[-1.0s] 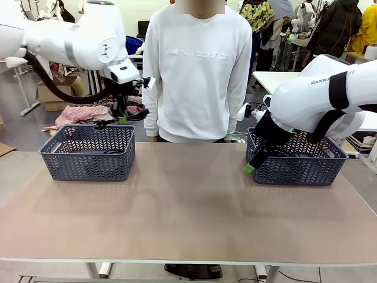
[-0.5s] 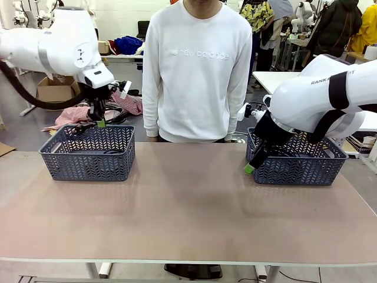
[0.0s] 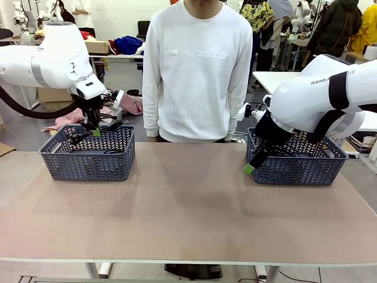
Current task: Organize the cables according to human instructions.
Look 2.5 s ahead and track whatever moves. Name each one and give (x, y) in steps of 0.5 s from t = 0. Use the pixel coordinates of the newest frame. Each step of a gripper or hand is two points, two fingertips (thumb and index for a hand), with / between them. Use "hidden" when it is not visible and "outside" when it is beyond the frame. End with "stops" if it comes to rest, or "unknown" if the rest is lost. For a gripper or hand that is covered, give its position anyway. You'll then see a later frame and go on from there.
coiled black power cable: (97, 130) (98, 136) (98, 142) (98, 155) stops
hand on the left: (157, 149)/(154, 156) (157, 149)/(154, 156) (157, 149)/(154, 156) (156, 149)/(153, 156) (157, 144)/(153, 147) (159, 140)/(156, 137)
robot's left gripper: (97, 135)/(98, 132) (98, 141)/(99, 139) (96, 145)/(99, 137) stops

